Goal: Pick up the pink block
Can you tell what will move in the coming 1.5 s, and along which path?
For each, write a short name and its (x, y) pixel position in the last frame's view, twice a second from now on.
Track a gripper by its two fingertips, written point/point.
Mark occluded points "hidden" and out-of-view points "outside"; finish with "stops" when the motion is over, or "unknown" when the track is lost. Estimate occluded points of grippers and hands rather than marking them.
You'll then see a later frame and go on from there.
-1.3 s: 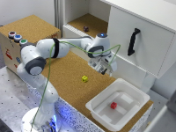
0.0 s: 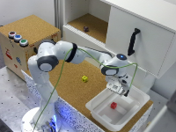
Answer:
gripper: (123, 92)/(113, 87) (123, 98)/(113, 93) (123, 102)/(113, 98) (122, 105)/(112, 101)

